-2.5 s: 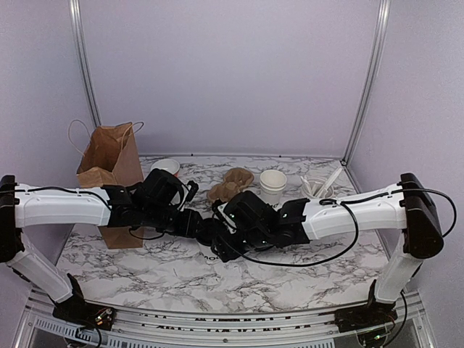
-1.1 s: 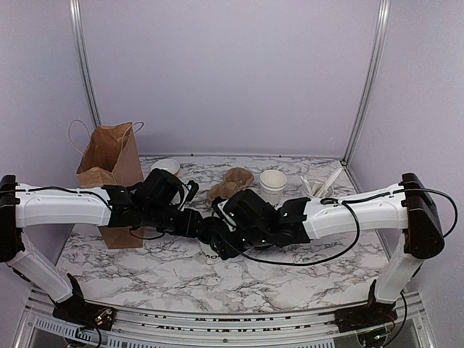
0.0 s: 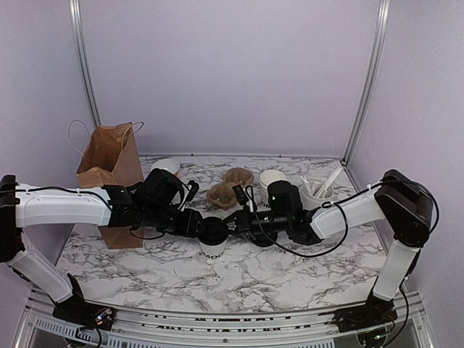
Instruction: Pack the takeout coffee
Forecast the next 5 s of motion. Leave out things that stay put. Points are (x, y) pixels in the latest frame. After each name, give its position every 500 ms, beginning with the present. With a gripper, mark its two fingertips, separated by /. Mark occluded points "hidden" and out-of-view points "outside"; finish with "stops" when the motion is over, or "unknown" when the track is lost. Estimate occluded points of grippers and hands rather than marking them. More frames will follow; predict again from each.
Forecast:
robot's left gripper: (196, 228)/(207, 230) (193, 224)/(205, 225) (201, 215)/(201, 215) (204, 214)/(204, 214) (205, 224)/(205, 224) (206, 222)/(206, 222) stops
robot's right gripper: (216, 228)/(216, 228) (215, 227)/(215, 227) (215, 226)/(215, 226) (215, 225)/(215, 225) (215, 225)/(215, 225) (213, 224)/(213, 224) (203, 228)/(203, 228) (211, 248)/(211, 248) (209, 213)/(209, 213) (211, 221)/(211, 221) (213, 200)/(213, 200)

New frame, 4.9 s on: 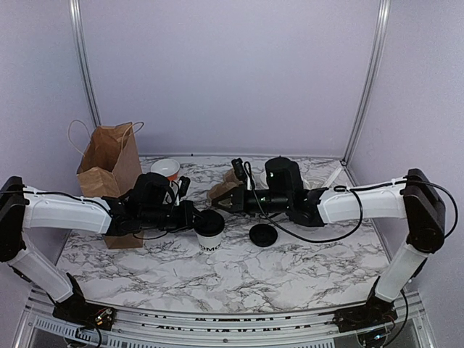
robot's left gripper: (206, 220)/(206, 220) (206, 220)/(206, 220) (206, 220)/(206, 220) (206, 220)/(206, 220) (206, 220)/(206, 220) (205, 219)/(205, 219) (202, 188)/(208, 187) (185, 148)/(210, 145) (147, 114)/(171, 104) (110, 113)/(134, 97) (96, 113)/(119, 95)
robot's right gripper: (213, 203)/(213, 203) (210, 217)/(210, 217) (211, 198)/(211, 198) (210, 223)/(210, 223) (208, 205)/(208, 205) (210, 218)/(210, 218) (213, 181)/(225, 180) (194, 194)/(219, 182) (194, 215)/(218, 201) (193, 222)/(215, 208) (194, 227)/(215, 213)

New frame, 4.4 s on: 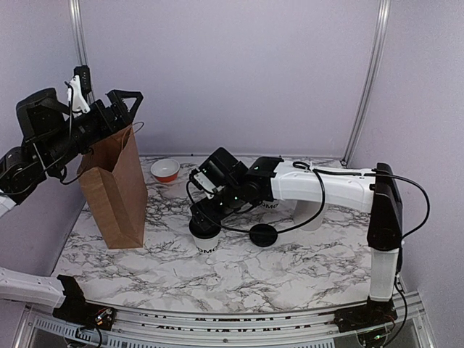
white coffee cup with black lid: (206, 233) (207, 233) (207, 233) (207, 233) (208, 232) (210, 230) (211, 226) (212, 222) (212, 220) (214, 218) (219, 211)
brown paper bag: (114, 185) (114, 185) (114, 185) (114, 185) (114, 185) (114, 185) (114, 185) (114, 185) (114, 185) (120, 184) (127, 184)
robot's left gripper: (117, 110)/(141, 96) (98, 113)/(122, 95) (91, 113)/(114, 95) (86, 114)/(109, 95) (60, 123)/(86, 103) (41, 123)/(75, 106) (58, 149)/(88, 137) (76, 159)/(93, 153) (86, 158)/(88, 158) (97, 155)/(98, 155) (111, 154)/(111, 154)
robot's right gripper: (194, 221)/(217, 208) (192, 226)/(214, 212) (193, 229)/(213, 215) (193, 229)/(213, 216) (197, 229)/(216, 217) (201, 220)/(219, 209) (204, 218)/(222, 207) (204, 215)/(222, 205) (204, 213)/(222, 203) (206, 212)/(225, 202) (210, 205)/(229, 195)

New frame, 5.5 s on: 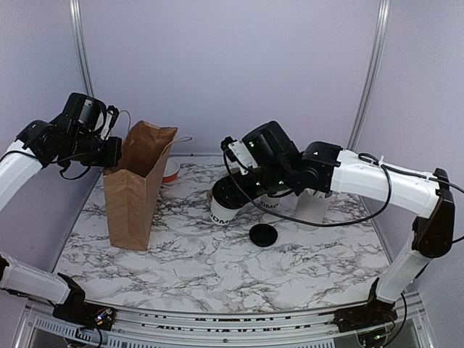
white coffee cup with black lid: (227, 201) (241, 180) (253, 142) (238, 112) (214, 129) (214, 167) (220, 187) (221, 201) (221, 207) (223, 211) (227, 216)
brown paper bag: (136, 185) (149, 190) (161, 192) (181, 190) (202, 202) (215, 215) (226, 220) (232, 221) (233, 222) (234, 222) (237, 221)
robot's left gripper: (119, 156)/(120, 156) (131, 158)/(131, 158) (142, 160)/(143, 160) (163, 154)/(163, 154) (185, 160)/(185, 160) (186, 181)/(187, 181) (199, 188)/(199, 188) (199, 194)/(206, 188) (174, 181)/(193, 169) (156, 160)/(178, 150) (168, 208)/(180, 205)
robot's right gripper: (219, 192)/(239, 183) (235, 175)/(256, 167) (251, 132)/(274, 126) (245, 93)/(268, 88) (210, 119)/(232, 111) (208, 156)/(229, 146) (210, 167)/(231, 157) (209, 191)/(230, 180) (207, 196)/(228, 186) (210, 200)/(232, 191) (212, 203)/(234, 196)

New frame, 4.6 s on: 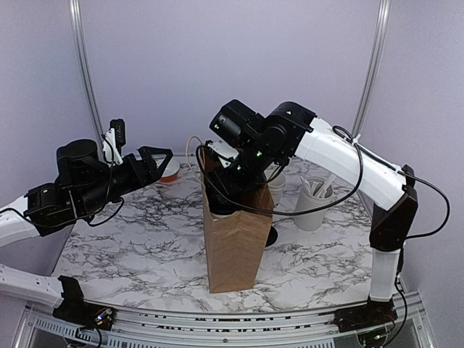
brown paper bag: (234, 222) (238, 221) (241, 220) (247, 220) (249, 221) (243, 223) (242, 223) (241, 223) (241, 222) (242, 217) (243, 215)
robot's left gripper: (151, 163)/(171, 153) (173, 223)/(185, 222) (195, 262)/(206, 264) (217, 268)/(228, 272) (209, 242)/(219, 244) (170, 167)/(182, 164) (179, 139)/(194, 138) (195, 146)/(207, 149) (199, 153)/(204, 155) (198, 156)/(198, 156) (196, 157)/(196, 157)
robot's right gripper: (210, 201)/(232, 193) (213, 203)/(236, 197) (217, 208)/(239, 203) (223, 215)/(245, 210) (226, 222)/(249, 216) (221, 231)/(242, 221) (220, 233)/(240, 221) (222, 235)/(241, 223) (222, 234)/(241, 222) (228, 221)/(249, 212) (233, 226)/(254, 215)

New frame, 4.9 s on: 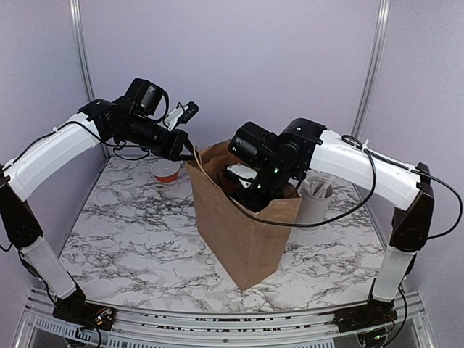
robot's right gripper: (233, 224)/(253, 214) (238, 239)/(258, 228) (239, 244)/(259, 233) (238, 245)/(258, 234) (238, 244)/(258, 234) (237, 246)/(256, 235) (237, 248)/(256, 236) (237, 248)/(257, 236) (233, 246)/(258, 232) (228, 238)/(256, 223) (221, 219)/(250, 204)

